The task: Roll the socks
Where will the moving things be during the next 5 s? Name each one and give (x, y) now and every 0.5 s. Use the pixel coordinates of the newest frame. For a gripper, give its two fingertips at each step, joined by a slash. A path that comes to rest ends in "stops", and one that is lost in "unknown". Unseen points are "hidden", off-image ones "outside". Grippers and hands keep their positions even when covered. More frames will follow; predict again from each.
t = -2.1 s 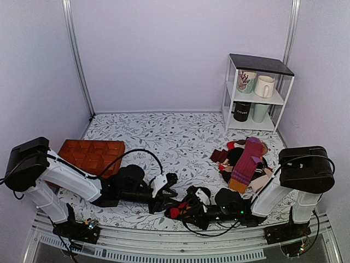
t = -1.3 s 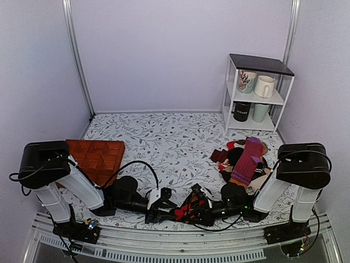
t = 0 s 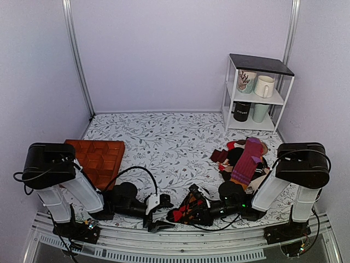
black, red and orange argyle socks: (189, 209) (189, 209) (189, 209) (192, 208) (193, 207) (195, 205) stops
robot's left gripper: (173, 206)/(174, 226) (178, 208)/(179, 223) (179, 213)/(179, 221) (183, 217)/(183, 219) (186, 219)/(186, 220) (185, 218)/(185, 219) (186, 218)/(186, 219) (186, 218)/(186, 219) (186, 218)/(186, 219) (186, 218)/(187, 219) (187, 213)/(188, 217)
robot's right gripper: (186, 221)/(187, 219) (186, 221)/(187, 219) (186, 221)/(187, 219) (187, 221)/(188, 220) (188, 218)/(193, 213) (203, 214)/(209, 208) (199, 219)/(203, 208) (194, 223)/(198, 213) (193, 221)/(197, 213) (192, 219)/(195, 211) (193, 216)/(194, 213)

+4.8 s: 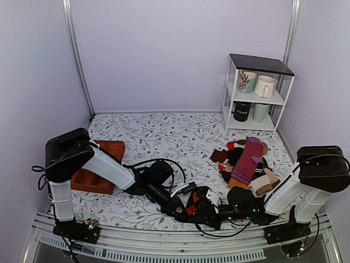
black, red and orange argyle socks: (196, 205) (197, 206) (199, 207) (200, 208) (200, 208) (200, 208) (200, 208) (203, 210) (203, 210) (193, 200) (188, 194)
robot's left gripper: (186, 217)/(187, 218) (183, 198)/(186, 206) (190, 202)/(190, 215) (193, 209)/(193, 221) (192, 214)/(192, 225) (192, 217)/(192, 222) (193, 218)/(193, 223) (194, 221)/(195, 224) (195, 222)/(195, 224) (185, 210)/(187, 212) (181, 202)/(183, 204)
robot's right gripper: (192, 217)/(193, 214) (195, 215)/(197, 213) (197, 216)/(197, 215) (197, 217)/(197, 216) (196, 217)/(197, 216) (196, 217)/(197, 215) (196, 213)/(199, 210) (208, 208)/(213, 201) (208, 205)/(215, 200) (192, 190)/(193, 190) (193, 184)/(202, 179)

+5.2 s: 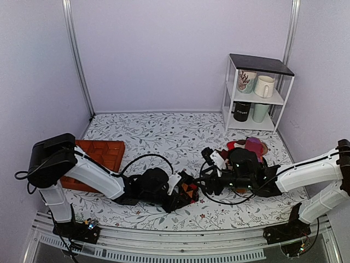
robot's left gripper: (181, 202)/(183, 204) (182, 203)/(185, 205) (183, 204)/(185, 206) (184, 204)/(186, 206) (185, 205)/(187, 207) (185, 205)/(187, 207) (182, 196)/(191, 208) (162, 190)/(172, 210) (183, 192)/(186, 212) (183, 194)/(186, 216) (183, 193)/(187, 210)
robot's right gripper: (193, 182)/(201, 174) (193, 202)/(196, 189) (192, 199)/(193, 186) (192, 202)/(193, 191) (192, 202)/(194, 192) (191, 202)/(192, 198) (190, 203)/(191, 200) (192, 205)/(193, 203) stops

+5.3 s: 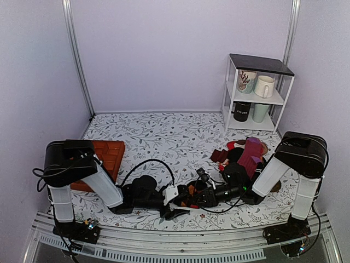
black, red and orange argyle socks: (192, 196) (193, 195) (194, 195) (195, 198) (196, 199) (191, 197) (190, 197) (190, 198) (193, 200) (197, 202) (198, 203)
robot's left gripper: (185, 194)/(189, 212) (186, 201)/(187, 203) (186, 202)/(186, 204) (185, 205)/(186, 207) (187, 205)/(188, 207) (183, 199)/(183, 202) (186, 201)/(187, 204) (193, 205)/(194, 207) (185, 210)/(187, 212) (190, 212)/(191, 214) (192, 213)/(192, 215)
robot's right gripper: (192, 204)/(193, 203) (192, 204)/(193, 203) (192, 200)/(196, 198) (201, 190)/(208, 186) (199, 192)/(200, 192) (192, 188)/(193, 188) (189, 185)/(189, 185) (190, 185)/(190, 185) (192, 184)/(192, 184) (201, 186)/(204, 184) (202, 178)/(207, 174)

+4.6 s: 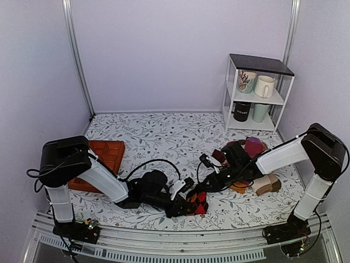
robot's left gripper: (190, 212)/(191, 214) (192, 213)/(193, 215) (192, 214)/(193, 215) (192, 213)/(193, 215) (192, 213)/(193, 215) (191, 209)/(193, 212) (178, 192)/(186, 205) (176, 188)/(182, 212) (177, 179)/(185, 204) (181, 198)/(182, 217) (180, 196)/(184, 215)
robot's right gripper: (201, 185)/(204, 183) (202, 177)/(206, 173) (209, 204)/(210, 194) (202, 206)/(204, 195) (200, 211)/(202, 202) (198, 209)/(199, 207) (195, 203)/(196, 202) stops

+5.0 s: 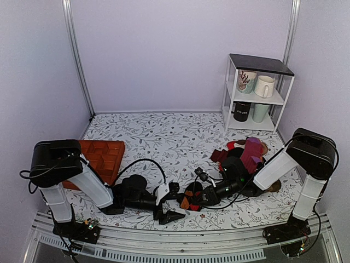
robot's left gripper: (181, 196)/(184, 215) (184, 196)/(187, 215) (187, 198)/(189, 207) (188, 202)/(189, 205) (181, 203)/(183, 212) (181, 202)/(183, 214) (182, 192)/(187, 209) (186, 196)/(190, 212) (189, 197)/(192, 209) (188, 198)/(193, 214) (192, 204)/(192, 205)

